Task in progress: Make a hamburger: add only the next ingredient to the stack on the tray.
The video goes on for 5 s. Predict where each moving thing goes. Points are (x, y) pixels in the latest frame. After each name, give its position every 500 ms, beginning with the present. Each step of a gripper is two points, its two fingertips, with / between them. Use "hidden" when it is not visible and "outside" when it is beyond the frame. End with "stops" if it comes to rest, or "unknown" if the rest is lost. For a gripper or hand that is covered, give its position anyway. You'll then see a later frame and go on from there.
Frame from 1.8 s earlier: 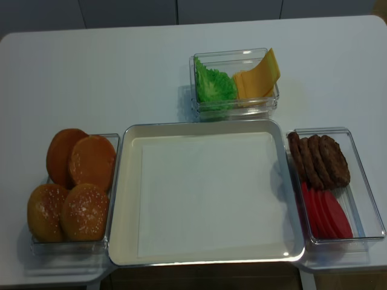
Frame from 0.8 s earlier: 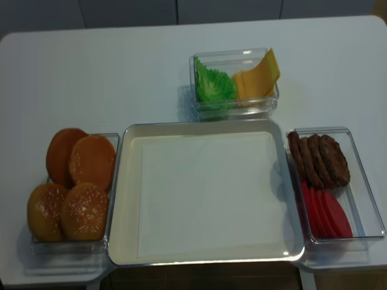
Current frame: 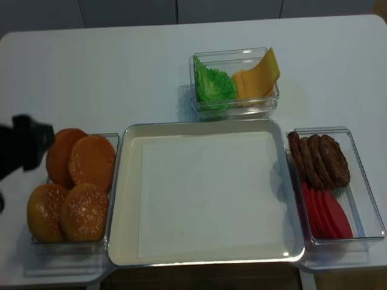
plain bottom bun: (68, 158) (68, 158) (68, 158) (68, 158) (68, 158) (68, 160) (68, 154) (91, 111) (114, 68) (175, 104) (201, 154)
plain bottom bun: (93, 164) (93, 164) (93, 164) (93, 164) (92, 164) (91, 165) (91, 164) (91, 168) (92, 173) stops
black robot gripper: (52, 140)/(40, 158) (69, 112)/(59, 109) (67, 133)/(60, 127) (61, 144)/(54, 139) (66, 150)/(53, 149) (62, 155)/(54, 153) (63, 149)/(57, 148) (85, 107)/(80, 104) (108, 64)/(103, 60) (187, 110)/(179, 105) (208, 159)/(201, 150)

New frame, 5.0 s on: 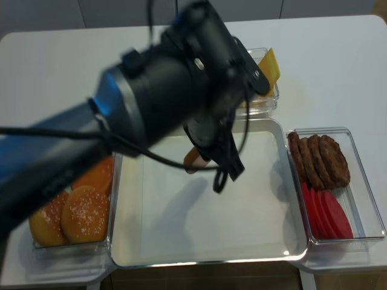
plain bottom bun: (201, 154) hidden hidden hidden hidden hidden hidden hidden hidden (220, 184) (220, 184)
black robot gripper: (208, 159)/(201, 150) (218, 173)/(211, 163) (220, 180)/(213, 171) (221, 184)/(215, 175) (223, 185)/(216, 176) (228, 196)/(212, 171) (221, 193)/(197, 157) (171, 145)/(149, 120) (121, 98)/(100, 83) (80, 60)/(62, 53) outside

